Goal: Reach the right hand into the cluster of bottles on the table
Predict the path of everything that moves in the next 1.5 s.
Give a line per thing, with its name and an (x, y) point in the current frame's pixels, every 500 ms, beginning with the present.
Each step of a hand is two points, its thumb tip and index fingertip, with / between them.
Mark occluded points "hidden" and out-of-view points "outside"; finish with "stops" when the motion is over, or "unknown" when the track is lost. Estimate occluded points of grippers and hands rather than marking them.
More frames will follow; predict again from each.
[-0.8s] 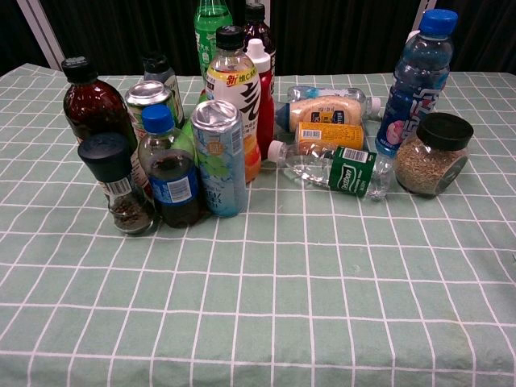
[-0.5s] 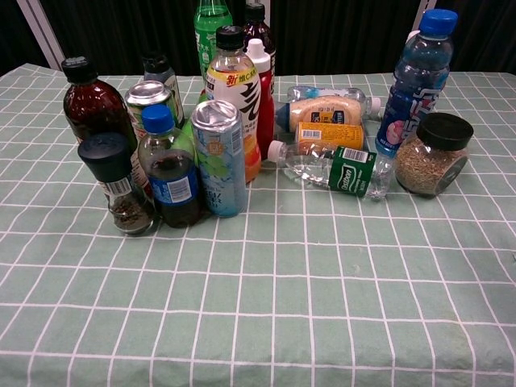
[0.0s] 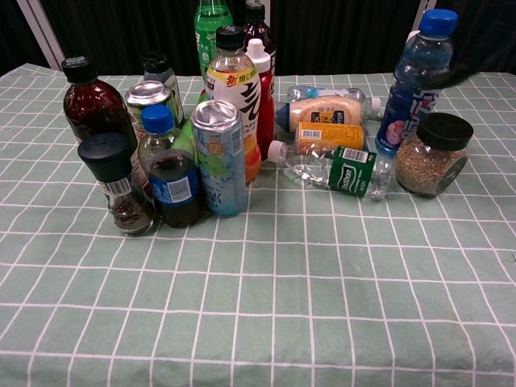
orange drink bottle with white label and black cap: (235, 108) (235, 108) (231, 110) (210, 82)
black five-fingered robot hand: (426, 84)/(407, 6) (278, 91)/(202, 15) (245, 107)/(188, 45) (227, 82)/(179, 24)

